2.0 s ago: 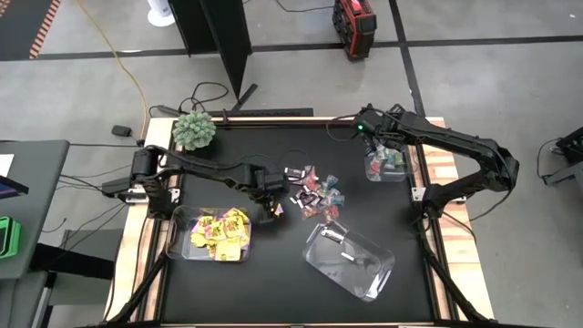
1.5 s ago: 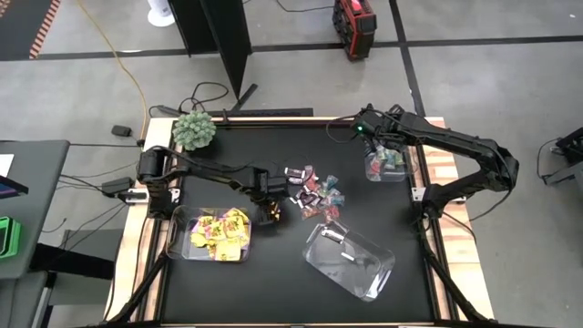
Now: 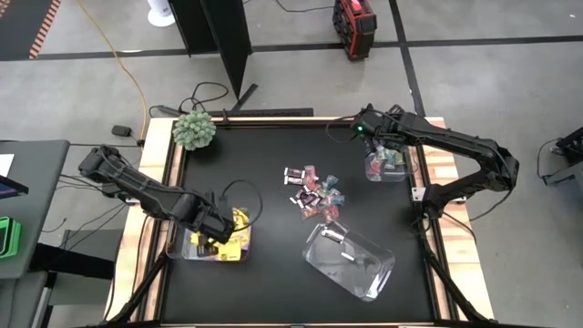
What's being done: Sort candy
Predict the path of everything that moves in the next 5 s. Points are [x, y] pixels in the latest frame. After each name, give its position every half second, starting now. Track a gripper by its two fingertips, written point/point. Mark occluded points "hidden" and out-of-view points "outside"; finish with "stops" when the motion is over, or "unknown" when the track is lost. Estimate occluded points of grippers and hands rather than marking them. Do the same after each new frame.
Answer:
red wrapped hard candy: [311, 183] [311, 183] [311, 183] [311, 183] [311, 183] [311, 183] [311, 183] [313, 182] [349, 163] [377, 155] [377, 162]
robot's left gripper: [213, 221]/[214, 235] [239, 189]/[242, 207] [257, 169]/[261, 186] [259, 163]/[264, 179] [253, 158]/[258, 174] [248, 153]/[253, 168] [247, 153]/[253, 168] [247, 153]/[253, 168] [247, 154]/[252, 170] [251, 154]/[256, 170] [285, 167]/[287, 184]
robot's right gripper: [367, 133]/[379, 122] [347, 153]/[355, 139] [335, 176]/[339, 162] [319, 181]/[323, 168] [312, 185]/[315, 172] [305, 183]/[308, 171] [303, 187]/[307, 177] [302, 180]/[303, 179] [321, 149]/[322, 148] [385, 135]/[386, 134] [373, 139]/[387, 132]

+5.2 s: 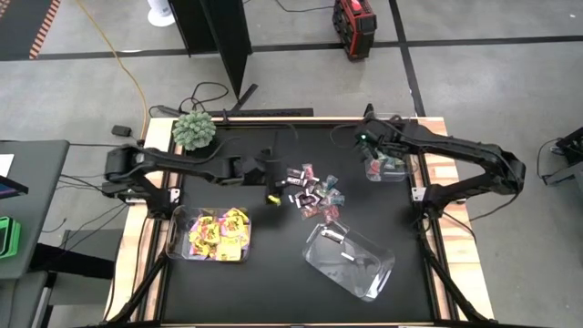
robot's left gripper: [290, 168]/[291, 185] [294, 167]/[292, 182] [292, 178]/[289, 191] [292, 180]/[290, 193] stops
robot's right gripper: [363, 139]/[376, 129] [348, 146]/[360, 134] [344, 152]/[355, 139] stops

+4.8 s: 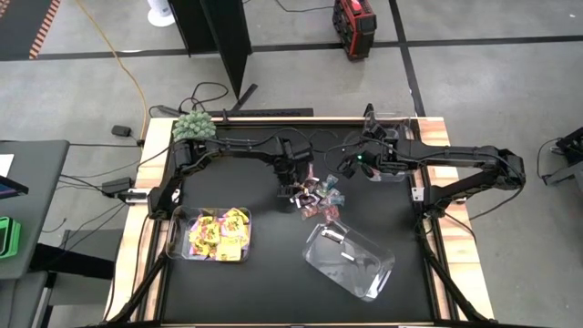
brown mini chocolate bar: [293, 181] [293, 181] [294, 182] [295, 183] [296, 183] [297, 183] [297, 183] [297, 183] [298, 183] [297, 186] [291, 206]
robot's left gripper: [290, 184]/[290, 184] [289, 183]/[289, 183] [289, 181]/[289, 181] [282, 179]/[280, 189] [282, 179]/[280, 192] [285, 181]/[284, 186] [285, 184]/[285, 184] [284, 184]/[284, 184] [286, 181]/[286, 181] [287, 171]/[287, 171] [285, 205]/[285, 205]

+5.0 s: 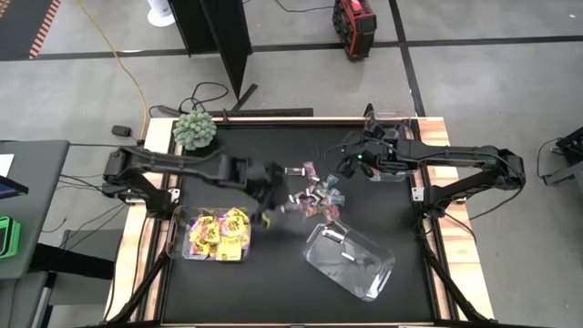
brown mini chocolate bar: [291, 206] [321, 238] [324, 246] [322, 243] stops
robot's left gripper: [285, 205]/[285, 205] [312, 235]/[312, 235] [318, 233]/[316, 239] [302, 186]/[302, 200] [296, 164]/[297, 177] [296, 164]/[297, 177] [293, 167]/[295, 179] [295, 170]/[296, 178] [295, 171]/[296, 175] [297, 171]/[297, 171] [293, 169]/[293, 181]

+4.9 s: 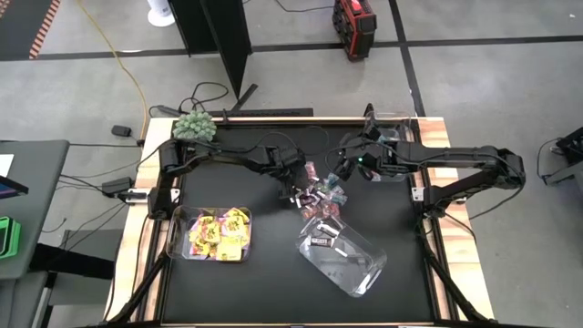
brown mini chocolate bar: [294, 173] [294, 173] [295, 174] [302, 191] [310, 213] [319, 234] [324, 246] stops
robot's left gripper: [293, 171]/[293, 181] [293, 171]/[293, 180] [293, 174]/[293, 175] [296, 171]/[297, 172] [307, 211]/[306, 212] [320, 230]/[317, 236] [315, 190]/[313, 205] [294, 182]/[295, 195] [298, 193]/[299, 205] [300, 194]/[300, 198] [302, 191]/[302, 191]

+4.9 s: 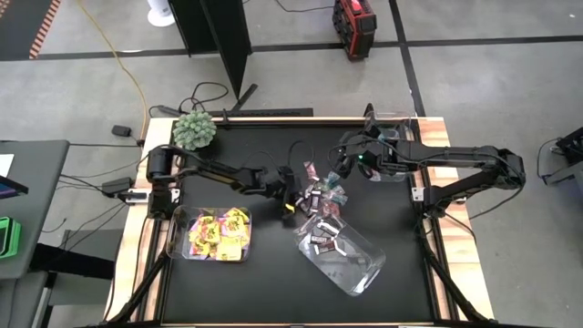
brown mini chocolate bar: [304, 198] [297, 202] [316, 240] [320, 253] stops
brown mini chocolate bar: [304, 197] [305, 197] [305, 197] [305, 197] [305, 197] [307, 196] [308, 196] [308, 202] [310, 228] [306, 234] [307, 236]
robot's left gripper: [301, 195]/[301, 195] [310, 205]/[310, 205] [320, 229]/[317, 236] [310, 176]/[314, 192] [307, 184]/[310, 195] [308, 184]/[312, 194] [309, 188]/[309, 188] [313, 181]/[313, 181] [313, 232]/[313, 233] [318, 229]/[312, 243] [294, 192]/[291, 206]

